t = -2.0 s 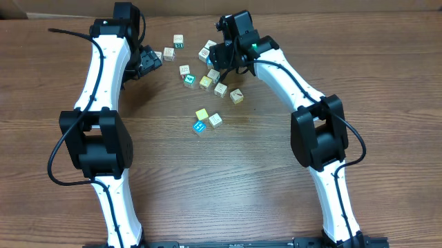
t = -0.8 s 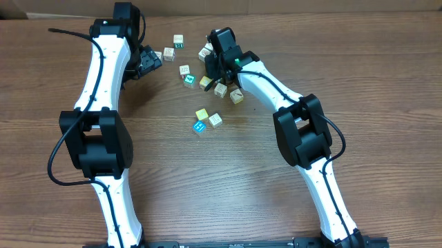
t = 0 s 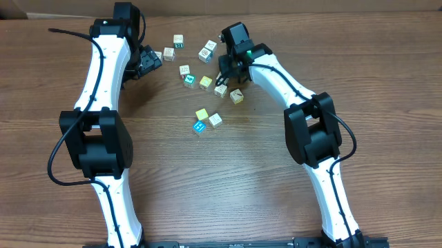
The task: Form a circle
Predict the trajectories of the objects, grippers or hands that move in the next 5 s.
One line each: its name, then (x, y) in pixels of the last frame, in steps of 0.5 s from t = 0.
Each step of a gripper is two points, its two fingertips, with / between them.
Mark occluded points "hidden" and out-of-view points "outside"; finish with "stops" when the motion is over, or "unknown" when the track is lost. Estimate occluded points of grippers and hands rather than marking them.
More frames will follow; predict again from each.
robot's right gripper: (226, 68)/(234, 66) (241, 79)/(255, 76) (239, 74)/(255, 70) (238, 69)/(251, 65) (240, 68)/(249, 65) (241, 68)/(248, 66) (241, 68)/(248, 66) (242, 68)/(248, 66) (240, 65)/(250, 61) (238, 65)/(251, 61) (241, 67)/(250, 64)

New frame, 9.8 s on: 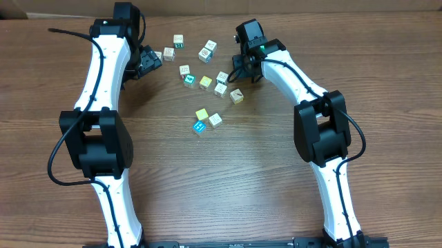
robot's right gripper: (239, 68)/(250, 66) (239, 68)/(250, 66) (240, 68)/(251, 65) (239, 61)/(251, 59) (234, 51)/(256, 46) (236, 63)/(253, 59) (238, 64)/(251, 61) (240, 63)/(253, 60) (242, 65)/(252, 62) (244, 61)/(252, 60) (253, 46)/(261, 44)

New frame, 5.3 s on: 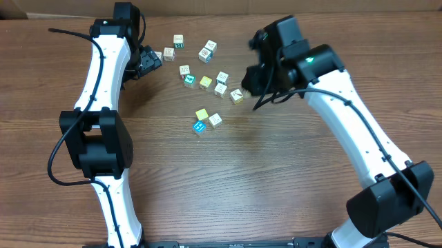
robot's right gripper: (245, 84)/(252, 82) (219, 134)/(227, 131) (214, 141)/(221, 139) (214, 138)/(223, 134) (213, 140)/(226, 136) (207, 149)/(223, 145) (209, 153)/(220, 150) (210, 147)/(218, 144) (205, 149)/(220, 143) (210, 151)/(217, 148) (211, 141)/(219, 138)

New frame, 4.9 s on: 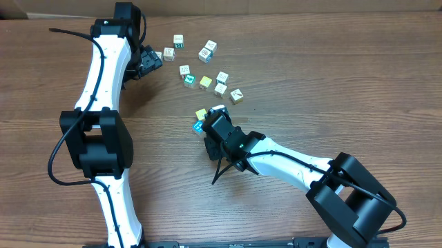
robot's right gripper: (211, 142)/(219, 139) (211, 140)/(218, 136) (210, 141)/(219, 137) (206, 144)/(224, 134) (202, 141)/(225, 129) (210, 139)/(211, 138) (217, 151)/(217, 151) (220, 144)/(220, 144) (219, 147)/(219, 147) (217, 146)/(217, 146) (214, 142)/(215, 142)

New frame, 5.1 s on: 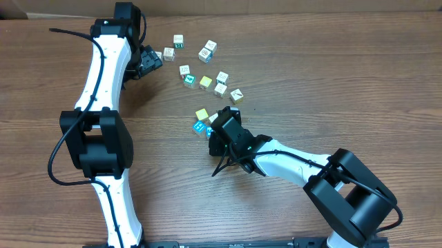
robot's right gripper: (214, 141)/(216, 141) (217, 142)/(219, 142) (220, 139)/(222, 139) (221, 139)/(222, 139) (242, 128)/(246, 128) (264, 101)/(289, 108) (275, 96)/(305, 106) stops

